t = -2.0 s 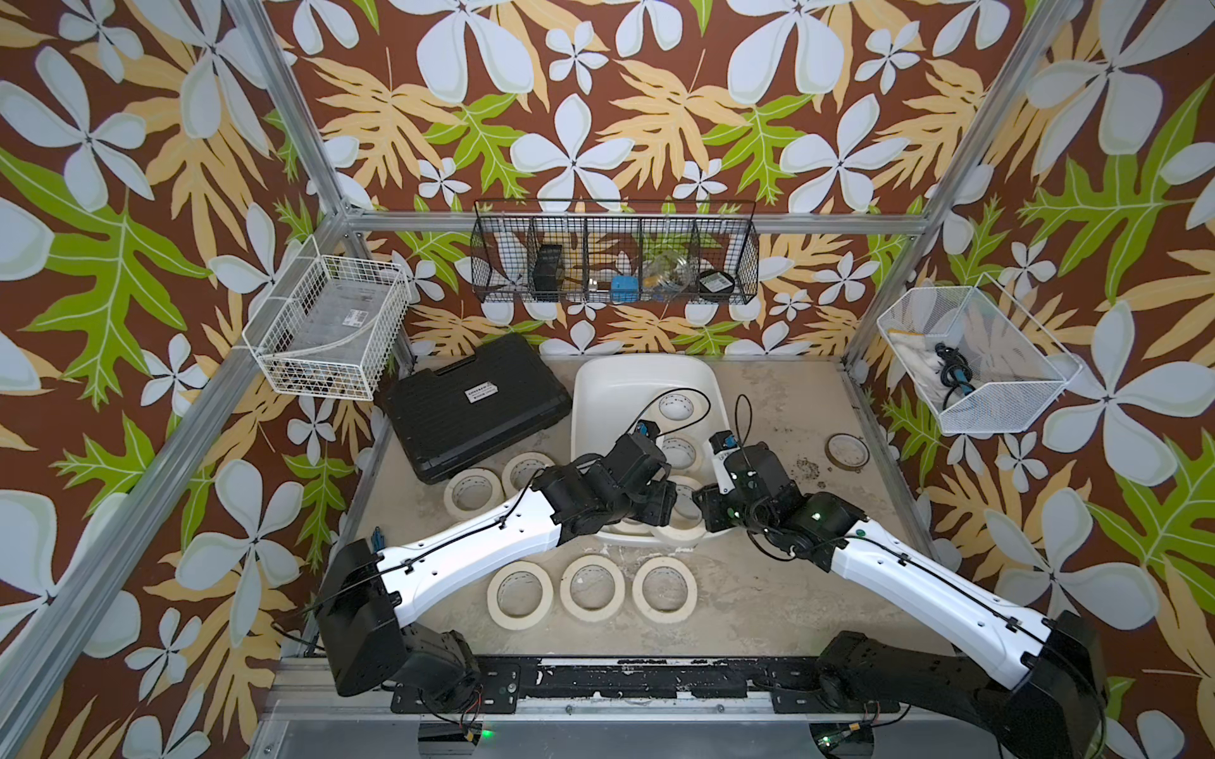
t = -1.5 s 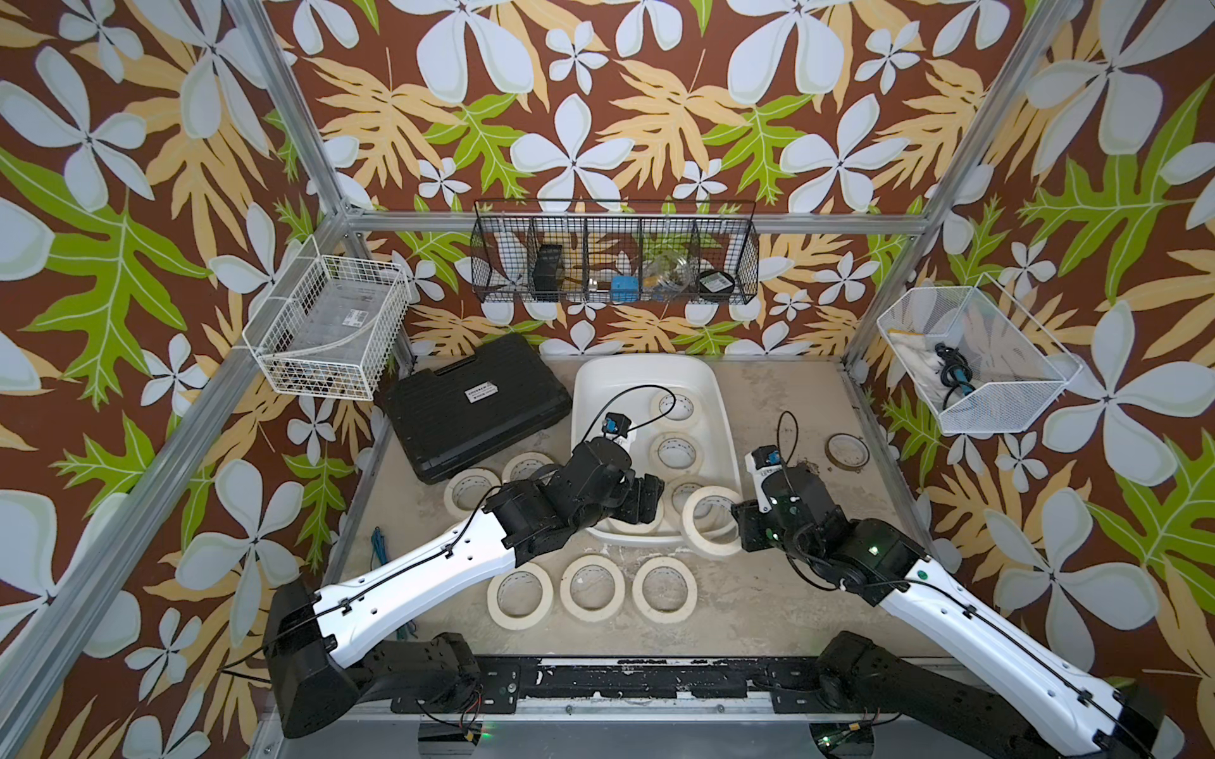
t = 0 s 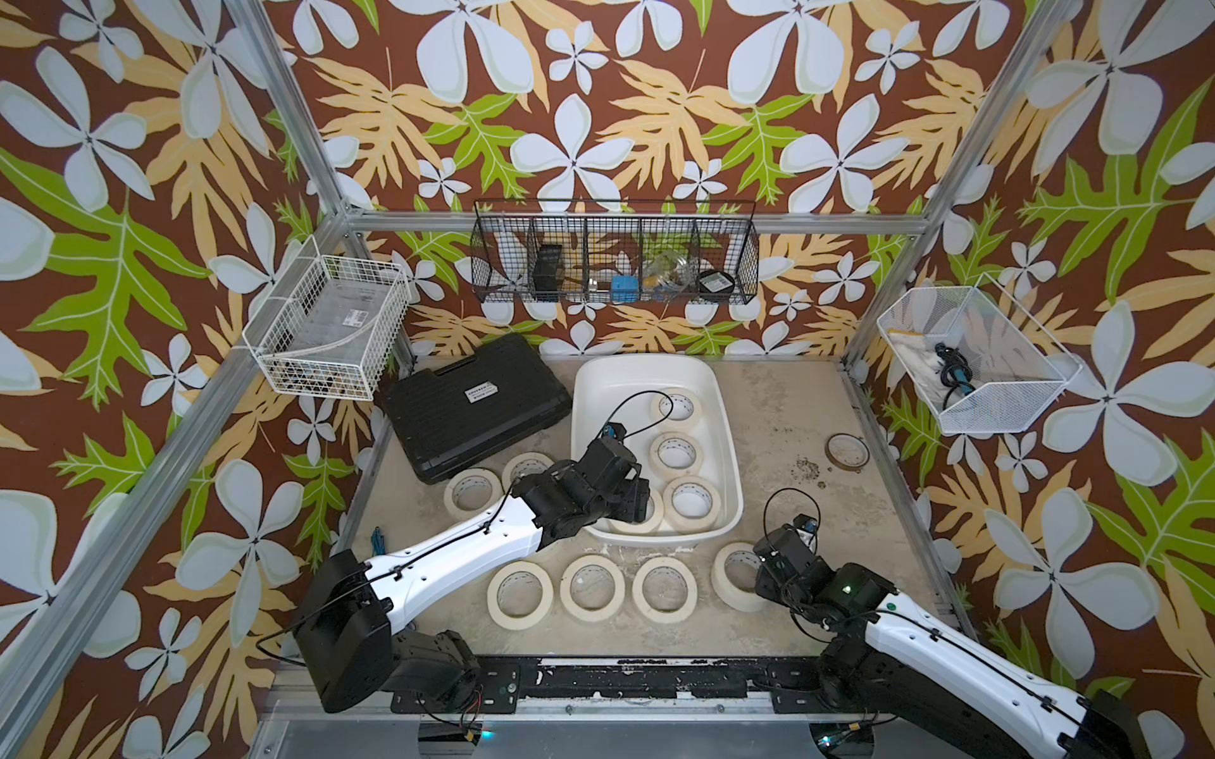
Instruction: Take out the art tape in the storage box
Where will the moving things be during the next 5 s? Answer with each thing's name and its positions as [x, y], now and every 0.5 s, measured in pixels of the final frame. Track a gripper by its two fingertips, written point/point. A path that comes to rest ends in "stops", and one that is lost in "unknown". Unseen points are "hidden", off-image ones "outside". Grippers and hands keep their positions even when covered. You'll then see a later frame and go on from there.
cream masking tape roll: [676, 408] [676, 408] [676, 408] [676, 408] [676, 408] [676, 408] [674, 408] [671, 408] [668, 425] [666, 447] [661, 465]
left gripper: [644, 491]/[628, 510] [645, 493]/[630, 512] [640, 465]/[623, 482] [666, 419]/[649, 432] [670, 407]/[651, 418] [672, 408]/[653, 419] [667, 409]/[652, 419] [660, 411]/[650, 418] [655, 429]/[646, 435] [651, 451]/[642, 456] [646, 469]/[636, 474]
right gripper: [757, 581]/[769, 586] [748, 577]/[761, 584] [744, 573]/[761, 584] [762, 546]/[776, 563] [760, 536]/[771, 555] [759, 535]/[771, 554] [759, 536]/[770, 555] [758, 538]/[769, 557] [736, 518]/[748, 538] [709, 491]/[722, 513] [688, 478]/[702, 501]

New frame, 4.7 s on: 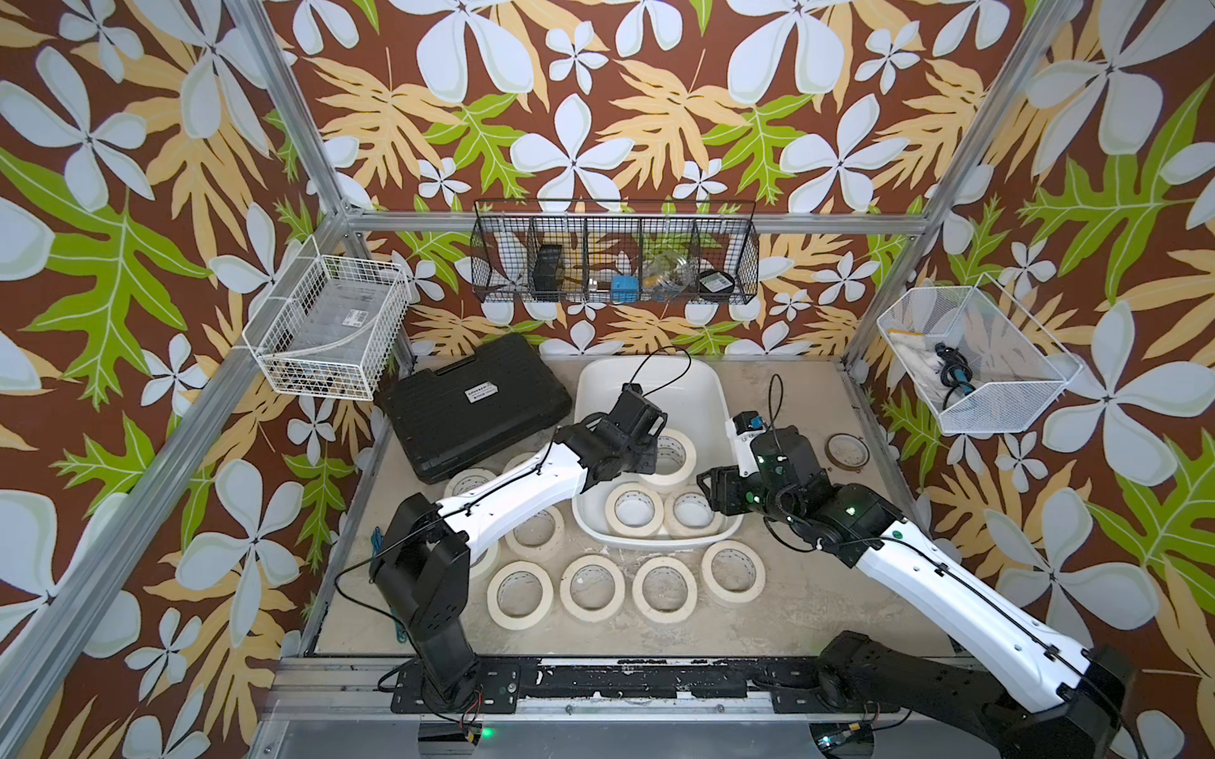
cream masking tape roll: [664, 455] [659, 472] [654, 488] [651, 496] [651, 497] [654, 494] [657, 490] [680, 465] [768, 418] [780, 413] [762, 420]
left gripper: [649, 459]/[640, 465] [643, 475]/[633, 480] [637, 490]/[626, 496] [636, 496]/[624, 501] [637, 496]/[623, 503] [640, 494]/[625, 502] [644, 491]/[626, 501] [647, 467]/[632, 486] [634, 462]/[617, 481] stops
right gripper: [699, 480]/[712, 503] [681, 477]/[696, 499] [664, 473]/[679, 496] [664, 475]/[678, 494] [668, 477]/[681, 493] [671, 478]/[683, 491] [674, 480]/[685, 490] [697, 459]/[708, 467] [782, 420]/[794, 427] [789, 415]/[800, 424] [768, 419]/[779, 428]

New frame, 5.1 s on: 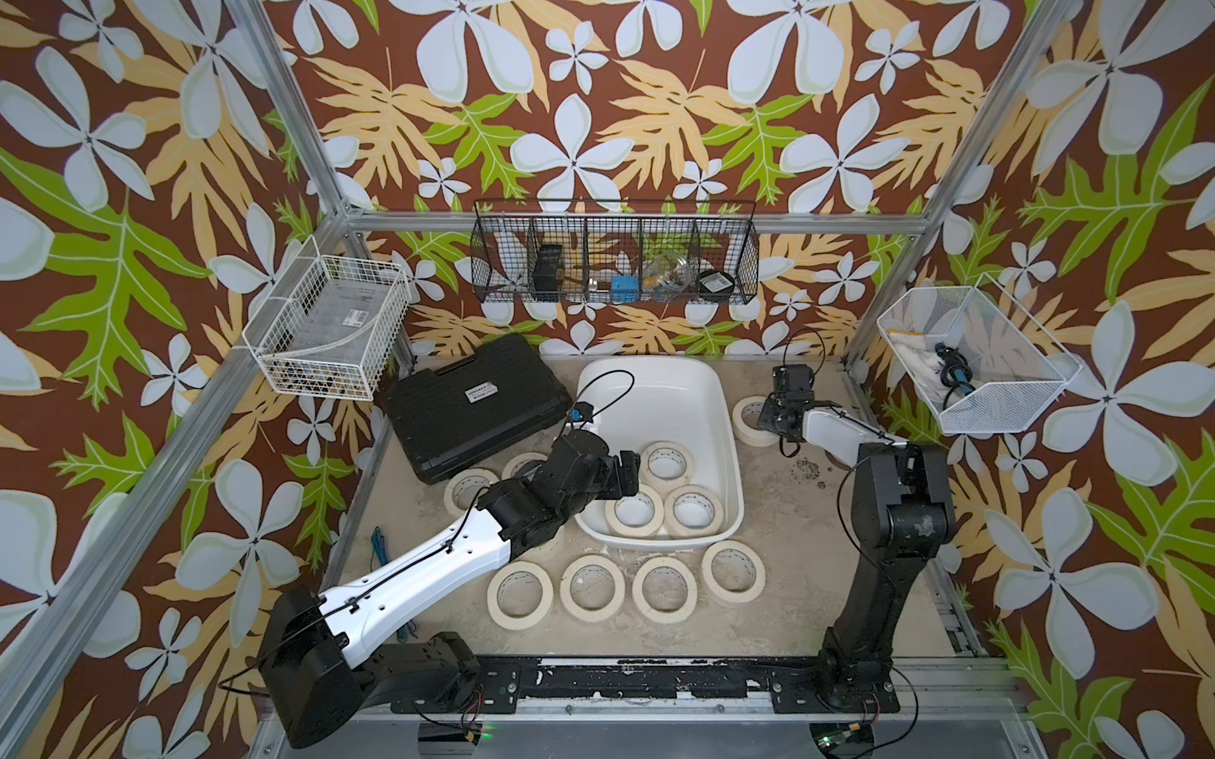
cream masking tape roll: [664, 465] [664, 465] [664, 465] [664, 465] [664, 465] [668, 465] [668, 465] [668, 465] [667, 458] [673, 456] [691, 474]
left gripper: [634, 467]/[617, 486] [638, 465]/[621, 484] [639, 463]/[622, 482] [647, 460]/[630, 479] [655, 458]/[638, 474] [663, 461]/[644, 474] [661, 463]/[642, 474] [659, 465]/[644, 473] [655, 461]/[645, 466] [660, 457]/[650, 463] [676, 471]/[664, 476]
right gripper: [763, 419]/[775, 429] [754, 416]/[765, 425] [755, 401]/[767, 417] [763, 395]/[773, 414] [747, 424]/[758, 446] [748, 459]/[761, 484] [751, 461]/[766, 485] [752, 460]/[767, 486] [750, 458]/[765, 484] [744, 457]/[759, 481] [729, 461]/[744, 486]

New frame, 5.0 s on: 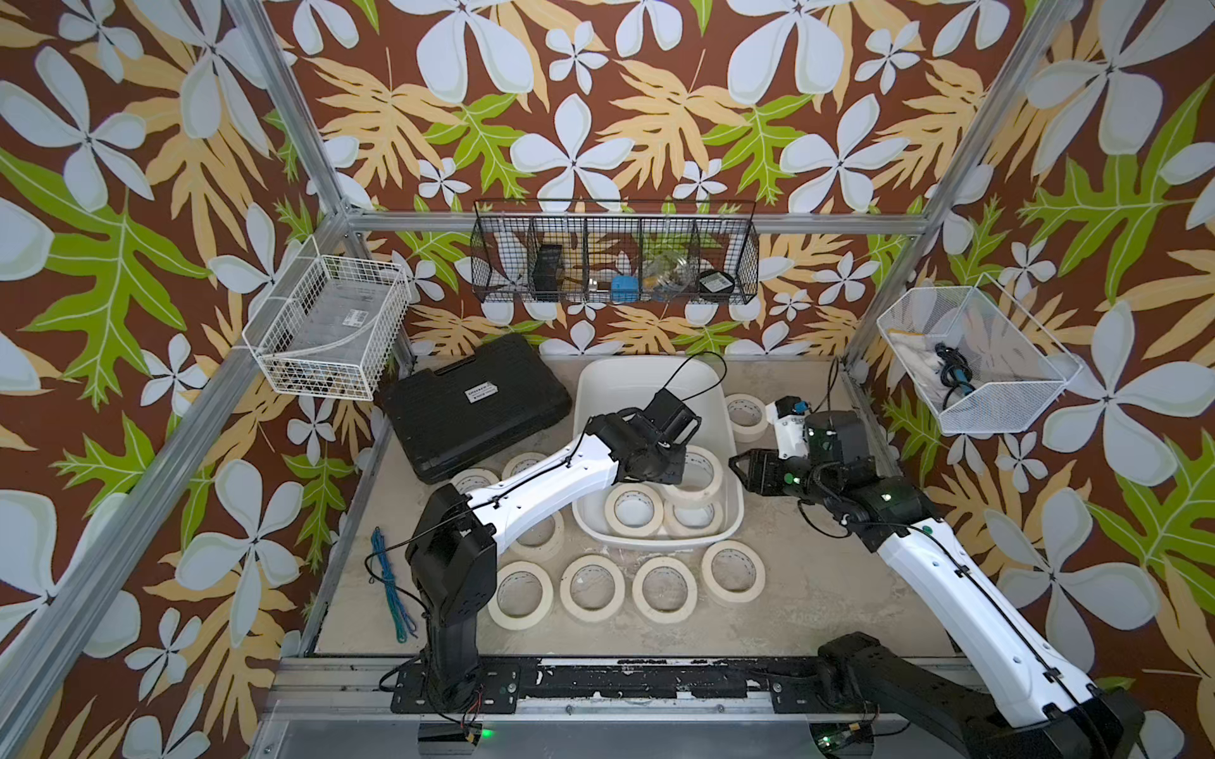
cream masking tape roll: [691, 474] [699, 497] [700, 500] [702, 498] [716, 472] [765, 429] [800, 425] [804, 429] [798, 424] stops
left gripper: [676, 471]/[664, 476] [685, 490]/[672, 493] [687, 492]/[673, 496] [688, 489]/[674, 498] [684, 477]/[669, 495] [674, 471]/[659, 490] [668, 469]/[653, 488] [665, 469]/[650, 488] [664, 470]/[649, 489] [657, 471]/[642, 490] [653, 472]/[637, 491]
right gripper: [729, 461]/[744, 486] [701, 476]/[716, 499] [708, 481]/[722, 499] [715, 483]/[728, 497] [731, 466]/[742, 475] [775, 431]/[787, 439] [802, 428]/[813, 436] [801, 429]/[813, 437] [795, 421]/[806, 429] [788, 412]/[801, 423] [786, 410]/[801, 426]

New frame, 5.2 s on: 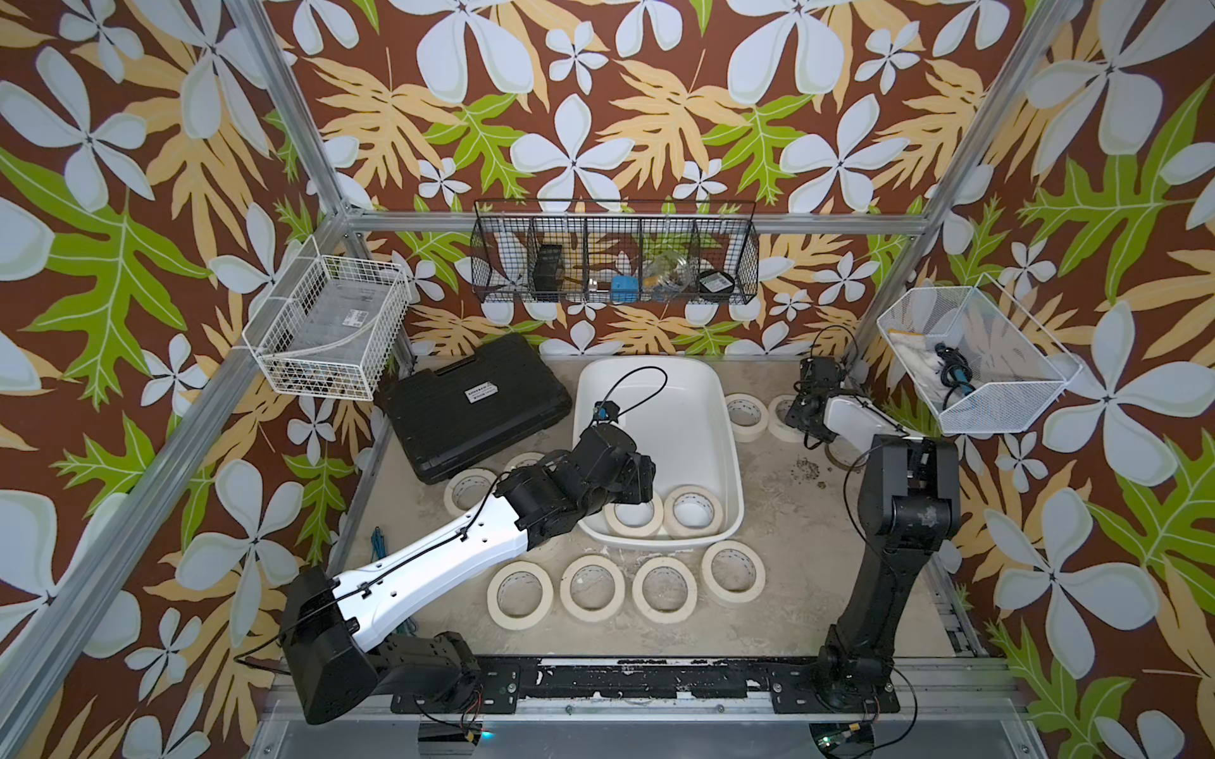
cream masking tape roll: [634, 510] [634, 510] [634, 510] [634, 510] [634, 510] [634, 500] [636, 476] [645, 489] stops
left gripper: [651, 472]/[636, 491] [644, 487]/[625, 502] [636, 498]/[616, 510] [632, 508]/[612, 518] [627, 512]/[613, 520] [623, 502]/[611, 509] [623, 480]/[611, 487] [633, 491]/[620, 498] stops
right gripper: [786, 410]/[801, 427] [797, 415]/[808, 434] [776, 435]/[787, 458] [759, 447]/[772, 472] [756, 450]/[769, 474] [754, 448]/[767, 473] [722, 444]/[737, 471] [672, 462]/[685, 488] [661, 474]/[674, 497] [664, 478]/[676, 495] [670, 477]/[681, 490]

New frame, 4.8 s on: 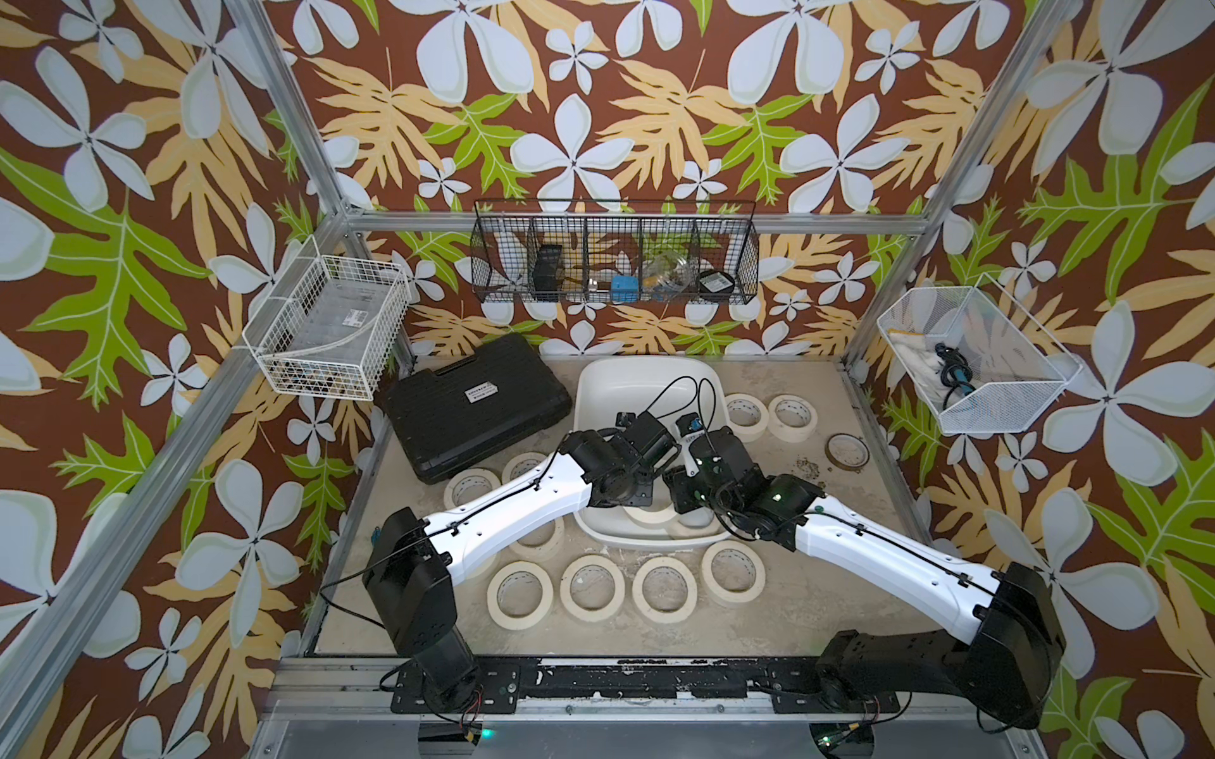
cream masking tape roll: [647, 493] [660, 481] [734, 440] [781, 447] [774, 461] [757, 472] stops
left gripper: [642, 491]/[625, 503] [642, 479]/[626, 497] [642, 472]/[625, 491] [643, 469]/[626, 488] [645, 470]/[628, 489] [647, 472]/[630, 491] [653, 478]/[636, 497] [662, 486]/[645, 504] [675, 498]/[657, 513] [682, 505]/[663, 517] [683, 507]/[668, 517]
right gripper: [666, 480]/[678, 493] [677, 472]/[689, 482] [751, 439]/[762, 447] [795, 449]/[806, 457] [786, 459]/[797, 468] [767, 465]/[778, 476] [765, 458]/[777, 473] [768, 442]/[779, 462] stops

